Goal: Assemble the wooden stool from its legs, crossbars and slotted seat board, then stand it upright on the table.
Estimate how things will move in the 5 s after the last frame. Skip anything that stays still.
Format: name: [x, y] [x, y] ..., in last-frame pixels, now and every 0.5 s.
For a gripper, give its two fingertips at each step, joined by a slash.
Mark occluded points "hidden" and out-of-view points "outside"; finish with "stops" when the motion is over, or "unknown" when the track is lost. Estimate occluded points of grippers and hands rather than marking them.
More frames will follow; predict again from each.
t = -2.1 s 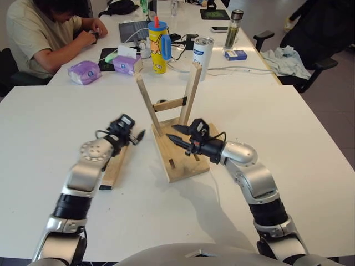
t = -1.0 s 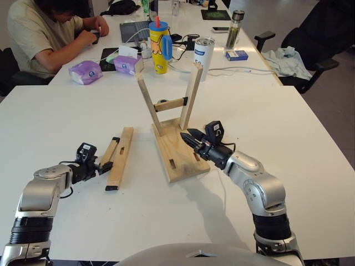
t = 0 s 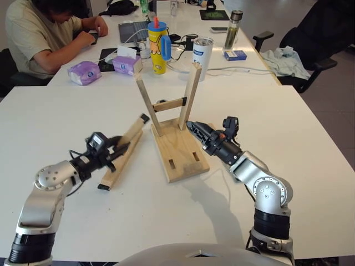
short wooden crossbar with black ends: [130, 135] [149, 135] [167, 136] [188, 135] [211, 133] [234, 131] [230, 134] stops
left gripper: [123, 136]/[130, 144] [141, 137]/[149, 145] [160, 139]/[167, 146] [164, 135]/[172, 142] [158, 128]/[169, 135] [153, 120]/[165, 127] [153, 121]/[165, 127] [153, 119]/[165, 127] [153, 118]/[165, 125] [152, 119]/[165, 127] [166, 134]/[177, 145]
right gripper: [186, 122]/[195, 122] [185, 119]/[192, 119] [183, 116]/[190, 116] [196, 115]/[202, 115] [218, 115]/[224, 114] [240, 115]/[246, 113] [232, 119]/[238, 118] [231, 94]/[241, 92] [223, 96]/[233, 93] [215, 137]/[226, 130] [224, 163]/[239, 155]

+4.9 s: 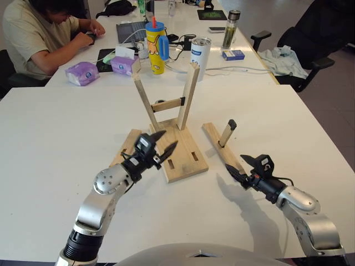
wooden seat board with two attached legs: [173, 132] [172, 130] [171, 128] [171, 128] [171, 127] [171, 127] [171, 127] [171, 126] stops
short wooden crossbar with black ends: [227, 133] [229, 133] [228, 132] [248, 88] [247, 72] [228, 90] [219, 98] [199, 105] [179, 112] [170, 120] [176, 130]
slotted wooden leg: [224, 151] [224, 151] [222, 150] [221, 110] [207, 98] [190, 120] [185, 125] [168, 125] [151, 126] [142, 127] [146, 131]
left gripper: [166, 131]/[178, 141] [168, 149]/[174, 161] [167, 162]/[168, 177] [169, 126]/[175, 137] [167, 101]/[180, 109] [160, 97]/[178, 101] [154, 100]/[171, 102] [147, 102]/[160, 107] [141, 104]/[150, 112] [141, 107]/[146, 118] [150, 112]/[153, 127]
right gripper: [225, 164]/[240, 155] [222, 159]/[236, 152] [220, 154]/[231, 149] [223, 120]/[231, 116] [216, 113]/[222, 108] [205, 136]/[207, 127] [205, 145]/[206, 135] [200, 154]/[203, 141] [195, 163]/[199, 148] [192, 169]/[196, 152] [191, 170]/[195, 154]

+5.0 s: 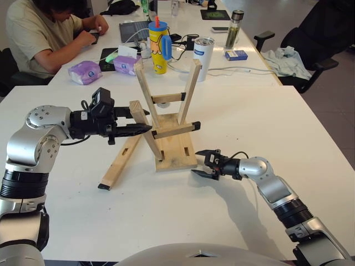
short wooden crossbar with black ends: [176, 130] [177, 127] [176, 126] [177, 129] [171, 137] [171, 138] [171, 138] [163, 139] [171, 135] hidden [171, 135]
slotted wooden leg: [146, 131] [147, 128] [146, 127] [148, 129] [141, 137] [141, 137] [141, 136] [133, 135] [141, 134] stops
slotted wooden leg: [121, 158] [121, 158] [121, 158] [121, 158] [121, 158] [122, 158] [122, 158] [123, 158] [84, 63] [189, 78] [232, 124]
left gripper: [150, 112]/[153, 127] [150, 108]/[153, 123] [150, 108]/[153, 122] [152, 111]/[155, 126] [144, 124]/[144, 139] [126, 145]/[135, 155] [113, 164]/[127, 168] [115, 161]/[128, 165] [75, 85]/[94, 85] [161, 105]/[180, 113] [204, 139]/[219, 151]
right gripper: [191, 170]/[195, 154] [190, 170]/[194, 154] [189, 170]/[193, 154] [188, 170]/[192, 154] [187, 171]/[191, 155] [186, 174]/[192, 158] [185, 178]/[191, 162] [178, 180]/[184, 163] [196, 155]/[207, 145] [233, 140]/[236, 132] [267, 134]/[251, 127]

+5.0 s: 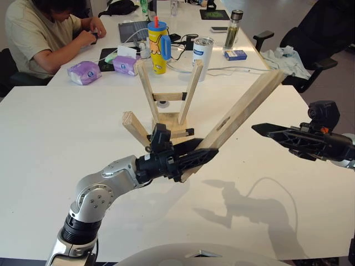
wooden seat board with two attached legs: [170, 122] [170, 122] [170, 122] [170, 122] [170, 122] [170, 122] [168, 121] [165, 120] [163, 119] [160, 117] [160, 116]
short wooden crossbar with black ends: [171, 135] [171, 135] [171, 135] [171, 135] [171, 135] [172, 135] [167, 134] [160, 133] [154, 130] [150, 128] [149, 128]
slotted wooden leg: [141, 134] [141, 134] [141, 134] [141, 134] [141, 134] [141, 134] [137, 132] [131, 130] [125, 126] [122, 123] [122, 122]
slotted wooden leg: [232, 124] [230, 146] [225, 154] [230, 125] [216, 125] [206, 125] [198, 126] [189, 128] [182, 128] [178, 126] [177, 125]
left gripper: [204, 139]/[219, 151] [203, 156]/[215, 169] [204, 159]/[211, 172] [182, 162]/[192, 176] [178, 163]/[187, 179] [179, 163]/[187, 180] [173, 159]/[181, 176] [164, 153]/[175, 170] [150, 97]/[167, 117] [141, 73]/[160, 92] [159, 96]/[168, 114]
right gripper: [267, 134]/[251, 127] [261, 125]/[239, 122] [246, 130]/[236, 127] [245, 108]/[243, 104] [223, 113]/[224, 106] [208, 120]/[206, 108] [196, 123]/[195, 110] [185, 126]/[186, 113] [176, 126]/[178, 113] [171, 124]/[174, 111] [171, 123]/[173, 110]

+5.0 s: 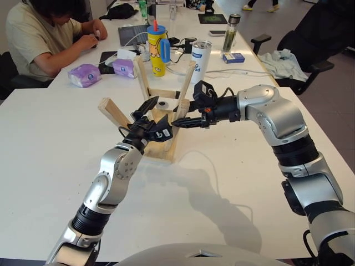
wooden seat board with two attached legs: [160, 116] [161, 112] [163, 111] [164, 111] [164, 111] [168, 110] [173, 108] [177, 106] [177, 105] [179, 106] [180, 108]
short wooden crossbar with black ends: [149, 128] [150, 123] [156, 122] [157, 122] [158, 123] [163, 121] [170, 118] [177, 115] [176, 114] [174, 116] [177, 118]
slotted wooden leg: [122, 122] [123, 117] [128, 117] [129, 117] [130, 118] [136, 118] [143, 115] [151, 113] [150, 113] [148, 113] [151, 114]
slotted wooden leg: [177, 125] [178, 120] [184, 117] [186, 117] [187, 118] [191, 116] [197, 112] [203, 109] [203, 108] [201, 110] [204, 112]
left gripper: [159, 96]/[168, 114] [142, 93]/[161, 108] [149, 125]/[166, 139] [149, 140]/[165, 151] [148, 143]/[163, 153] [143, 143]/[160, 152] [135, 141]/[153, 149] [126, 138]/[147, 146] [118, 119]/[141, 124] [122, 106]/[145, 112] [120, 94]/[143, 102]
right gripper: [171, 123]/[173, 110] [166, 117]/[170, 101] outside [168, 59]/[183, 53] [161, 63]/[177, 57] [173, 74]/[189, 70] [199, 88]/[216, 87] [225, 102]/[242, 104] [221, 97]/[237, 94] [207, 102]/[221, 95] [213, 89]/[230, 86]

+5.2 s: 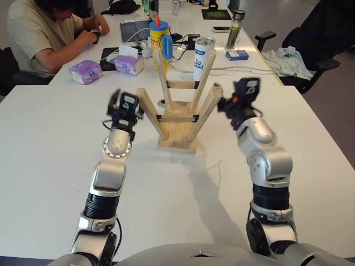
wooden seat board with two attached legs: [181, 109] [225, 126] [222, 127] [219, 124] [217, 121] [217, 117] [216, 113] [214, 109] [212, 105] [209, 103] [206, 102]
short wooden crossbar with black ends: [177, 119] [204, 133] [201, 135] [200, 133] [199, 129] [198, 124] [198, 119] [195, 115] [192, 111] [190, 109] [187, 108]
slotted wooden leg: [152, 114] [181, 117] [179, 119] [176, 119] [175, 116] [175, 111] [175, 106] [174, 103] [172, 100] [170, 98] [167, 97]
slotted wooden leg: [205, 114] [232, 140] [229, 142] [229, 138] [227, 134] [225, 129] [223, 123] [220, 120] [216, 117] [213, 114] [210, 112]
left gripper: [119, 89]/[141, 98] [122, 127]/[142, 135] [151, 132]/[167, 142] [170, 145]/[183, 160] [178, 148]/[190, 164] [179, 143]/[191, 158] [180, 138]/[192, 153] [177, 135]/[189, 149] [173, 133]/[185, 145] [170, 135]/[181, 148] [168, 139]/[177, 153]
right gripper: [215, 84]/[234, 82] [214, 126]/[229, 120] [200, 130]/[211, 125] [193, 110]/[204, 102] [195, 93]/[206, 84] [204, 77]/[215, 70] [212, 62]/[223, 55] [202, 93]/[213, 87] [188, 136]/[199, 131] [189, 131]/[199, 126] [193, 114]/[203, 110]

